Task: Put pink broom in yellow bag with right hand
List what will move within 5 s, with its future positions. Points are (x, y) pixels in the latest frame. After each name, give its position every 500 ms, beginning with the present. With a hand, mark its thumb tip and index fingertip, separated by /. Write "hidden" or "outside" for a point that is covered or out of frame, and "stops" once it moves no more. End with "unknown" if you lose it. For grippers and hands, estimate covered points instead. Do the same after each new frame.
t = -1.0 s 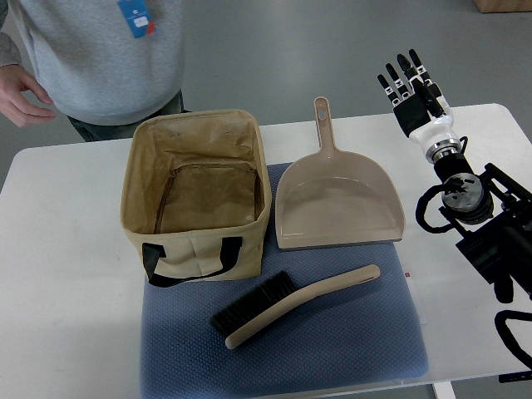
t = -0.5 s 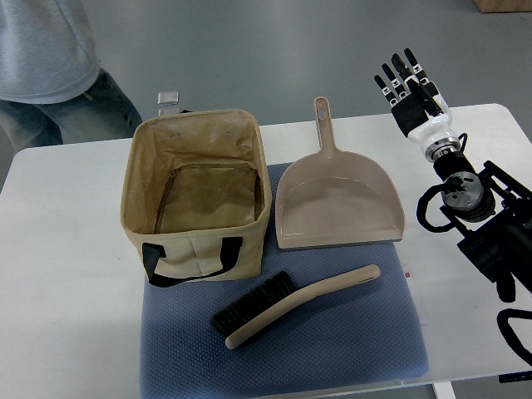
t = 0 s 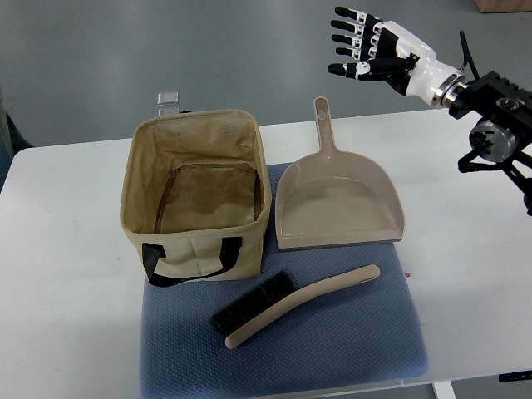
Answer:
pink hand broom with black bristles: (289, 304) (289, 304) (289, 304) (289, 304) (289, 304) (291, 299) (294, 285) (311, 235) (286, 145) (215, 135) (209, 172)
white and black robot hand: (328, 69)/(336, 51) (344, 188)/(298, 122) (345, 257)/(295, 197) (342, 295)/(293, 237) (345, 308)/(302, 262) (343, 298)/(313, 270) (341, 270)/(321, 254) (361, 216)/(345, 203) (343, 130)/(327, 114) (266, 114)/(250, 100) (254, 144)/(231, 125)

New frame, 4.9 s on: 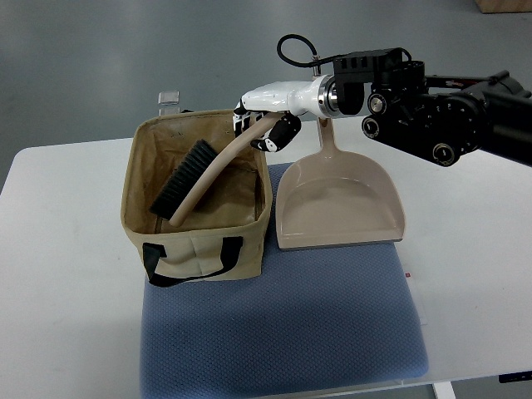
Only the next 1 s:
pink hand broom with black bristles: (210, 170) (205, 180) (206, 185)
white and black robot hand: (252, 144)/(236, 133) (263, 146)/(209, 93) (317, 43)/(304, 27)

